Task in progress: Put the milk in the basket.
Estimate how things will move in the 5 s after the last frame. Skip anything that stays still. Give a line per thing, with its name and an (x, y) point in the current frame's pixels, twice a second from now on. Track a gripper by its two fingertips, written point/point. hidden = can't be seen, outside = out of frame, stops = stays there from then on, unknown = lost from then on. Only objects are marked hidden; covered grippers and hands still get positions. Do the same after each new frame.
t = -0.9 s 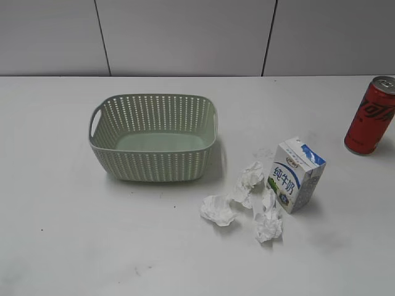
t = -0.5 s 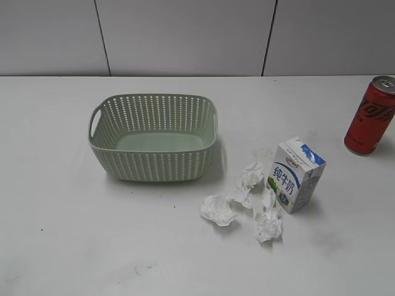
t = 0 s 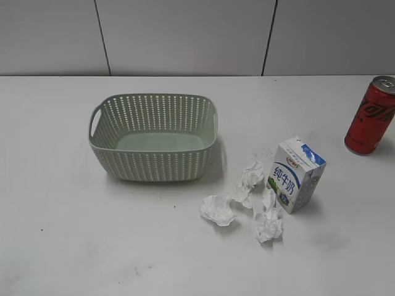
white and blue milk carton: (296, 175) (296, 175) (296, 175) (296, 175) (304, 151) (229, 60) (197, 103) (177, 135) (175, 135) stops
robot's right gripper: outside (365, 140)/outside (287, 155)/(318, 143) (286, 170)/(311, 160) (299, 147)/(315, 139) (225, 41)/(242, 32) (171, 111)/(185, 100) (169, 126)/(188, 110) (188, 79)/(216, 67) (337, 34)/(371, 32) outside

